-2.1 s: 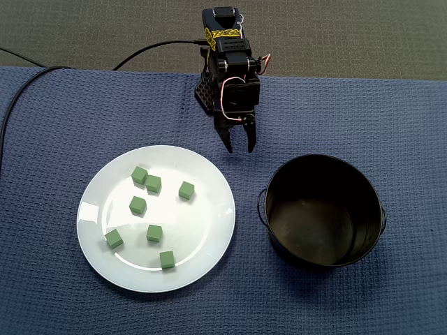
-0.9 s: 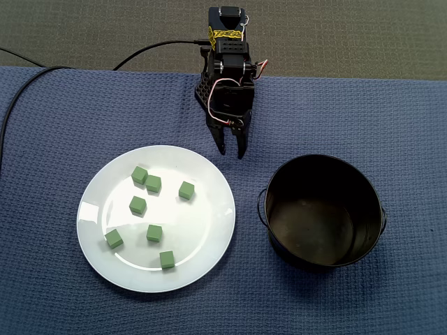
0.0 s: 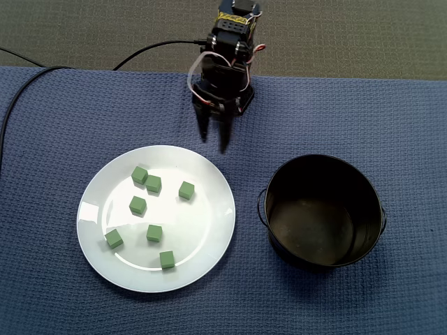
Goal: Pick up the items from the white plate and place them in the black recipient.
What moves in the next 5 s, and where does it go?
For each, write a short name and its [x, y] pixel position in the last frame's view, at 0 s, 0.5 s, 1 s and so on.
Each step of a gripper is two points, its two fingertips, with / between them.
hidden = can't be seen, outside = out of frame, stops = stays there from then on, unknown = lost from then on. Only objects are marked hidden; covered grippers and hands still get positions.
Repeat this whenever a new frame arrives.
green cube: [186, 190] [186, 190] [186, 190] [225, 190] [263, 190] [309, 207] [307, 217] stops
green cube: [153, 184] [153, 184] [153, 184] [153, 184] [153, 184] [153, 184] [153, 184] [153, 184] [153, 184] [153, 184] [169, 182]
gripper: [203, 143]/[210, 149] [174, 150]/[174, 162] [186, 178]/[182, 188] [186, 185]/[185, 187] [211, 183]/[211, 185] [302, 209]/[304, 210] [242, 167]/[252, 189] [180, 164]/[169, 187] [164, 170]/[156, 190] [157, 176]/[154, 186] [155, 173]/[154, 175]

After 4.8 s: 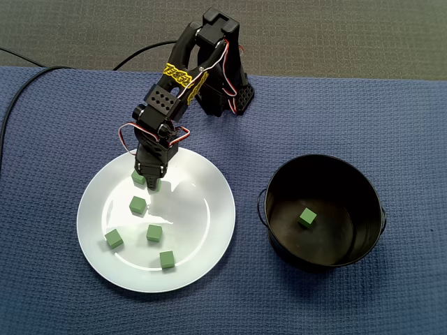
green cube: [153, 184] [192, 180] [307, 207] [284, 203] stops
green cube: [140, 175] [140, 175] [140, 175] [140, 175] [140, 175] [137, 175] [133, 174] [190, 198] [246, 222] [302, 246] [302, 248]
gripper: [156, 177]/[155, 179] [200, 174]/[200, 176] [303, 200]/[307, 203] [207, 163]/[234, 185] [131, 162]/[157, 180] [125, 172]/[148, 190] [124, 178]/[126, 179] [162, 174]/[163, 176] [306, 206]/[307, 207] [296, 200]/[316, 228] [167, 186]/[147, 214]

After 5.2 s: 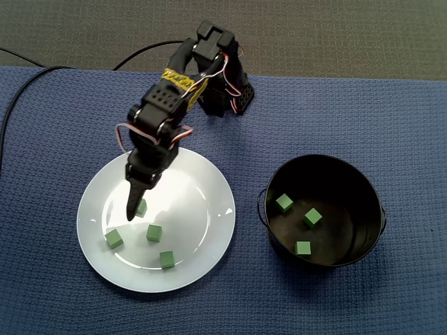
green cube: [138, 205] [138, 205] [138, 205] [145, 199] [232, 181] [322, 217] [327, 235] stops
green cube: [154, 233] [154, 233] [154, 233] [154, 233] [154, 233] [154, 233] [154, 233] [154, 233] [154, 233] [154, 232] [170, 227]
gripper: [156, 184]/[134, 211] [141, 183]/[124, 206] [140, 191]/[133, 200] [143, 190]/[141, 191] [222, 169]/[223, 170] [312, 217]/[314, 218] [256, 202]/[272, 228] [153, 199]/[139, 225] [155, 215]/[146, 239] [153, 221]/[147, 236] [155, 225]/[155, 227]

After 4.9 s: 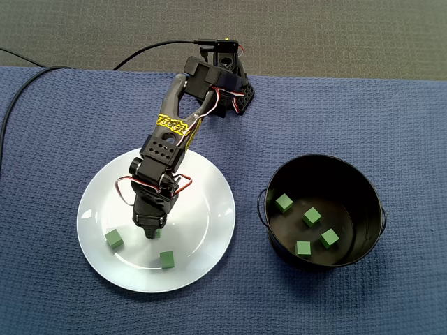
green cube: [312, 216] [312, 216] [312, 216] [312, 216] [312, 216] [312, 216] [312, 216] [312, 216] [312, 216] [309, 221] [304, 231]
green cube: [154, 230] [233, 213] [312, 195] [318, 203] [324, 212] [330, 221] stops
green cube: [167, 260] [167, 260] [167, 260] [167, 260] [167, 260] [167, 260] [167, 260] [164, 252] [225, 212] [292, 192] [323, 198]
gripper: [156, 225]/[155, 228] [141, 194]/[140, 196] [305, 195]/[307, 196] [298, 194]/[326, 210] [160, 208]/[153, 234] [162, 235]/[159, 258] [168, 247]/[167, 265] [168, 248]/[168, 250] [190, 213]/[191, 215] [319, 176]/[321, 177] [281, 171]/[307, 191]

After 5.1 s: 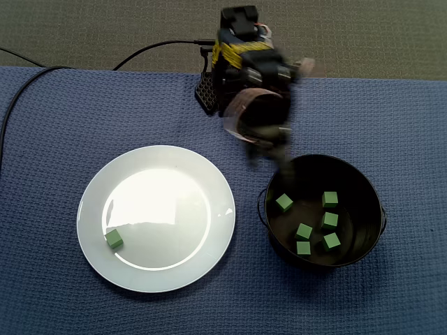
green cube: [114, 239] [114, 239] [114, 239] [114, 239] [111, 232] [125, 216] [224, 190] [321, 208] [319, 227] [322, 231] [322, 231]
gripper: [249, 170]/[269, 193] [98, 171]/[103, 195] [77, 205]/[85, 227] [96, 228]/[104, 247] [101, 235]/[102, 238] [89, 215]/[89, 217] [236, 189]/[236, 190] [319, 207]/[320, 209] [312, 199]/[336, 214] [212, 185]/[241, 195] [210, 175]/[236, 181]

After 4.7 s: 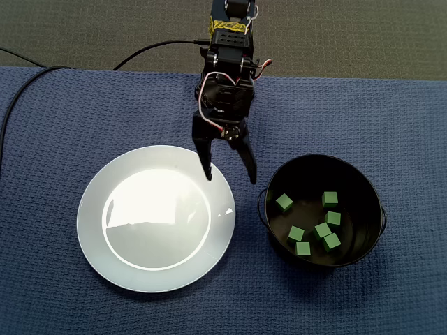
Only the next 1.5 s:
gripper: [209, 182]/[236, 190] [210, 174]/[233, 179] [209, 165]/[222, 168] [213, 147]/[224, 150]

